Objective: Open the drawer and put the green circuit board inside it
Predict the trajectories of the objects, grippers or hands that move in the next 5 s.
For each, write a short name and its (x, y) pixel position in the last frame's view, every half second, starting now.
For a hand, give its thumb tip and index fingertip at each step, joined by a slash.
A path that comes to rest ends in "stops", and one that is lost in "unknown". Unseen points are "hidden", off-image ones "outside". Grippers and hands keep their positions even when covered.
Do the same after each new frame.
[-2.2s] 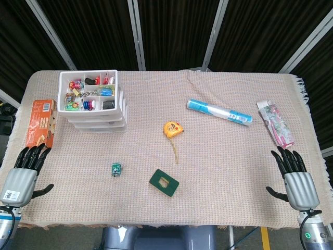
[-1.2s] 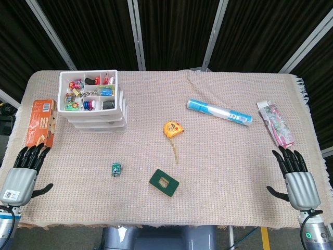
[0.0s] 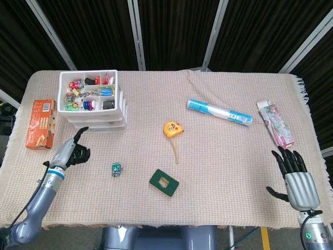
left robot hand: (89, 149)/(88, 128) (97, 142)/(95, 121) (101, 139)/(99, 119) (102, 136)/(101, 119) (104, 136)/(103, 119) (104, 140)/(103, 121) (99, 144)/(99, 123) (91, 144)/(93, 121) (75, 137)/(76, 114) (67, 135)/(69, 115) (69, 135)/(70, 115)

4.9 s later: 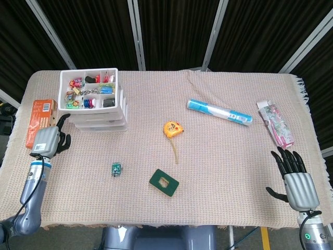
clear plastic drawer: (92, 102) (92, 102) (93, 104) (92, 112) (91, 131) stops
left robot hand: (69, 135)/(70, 115) (70, 134)/(71, 115) (69, 131)/(73, 117) (69, 130)/(75, 126) (68, 130)/(72, 135) (68, 128)/(72, 133) (74, 160)/(80, 161) (88, 184)/(105, 158) (104, 176)/(117, 161) (111, 175)/(119, 164) (115, 174)/(121, 166)

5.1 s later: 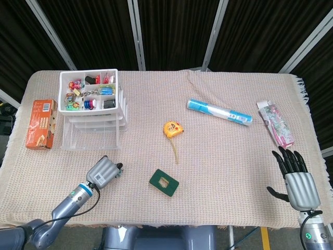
green circuit board: (117, 170) (117, 170) (117, 170) (120, 174) (122, 174) (117, 159) (100, 143) (91, 140) stops
left robot hand: (116, 174)/(121, 166) (117, 173)/(124, 161) (118, 173)/(124, 163) (120, 176)/(126, 166) (121, 177)/(128, 165) (114, 162)/(121, 149) (93, 143)/(99, 126) (84, 140)/(93, 120) (95, 158)/(102, 143) (95, 178)/(101, 168) (95, 172)/(101, 162)

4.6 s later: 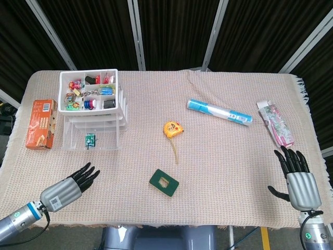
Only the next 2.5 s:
green circuit board: (91, 141) (91, 138) (91, 134) (90, 127) (89, 122) hidden
clear plastic drawer: (91, 132) (92, 129) (92, 126) (91, 119) (91, 110) (91, 103)
left robot hand: (93, 181)/(99, 171) (96, 170)/(102, 160) (98, 160)/(103, 150) (96, 151)/(100, 141) (92, 141)/(95, 130) (91, 133)/(93, 122)

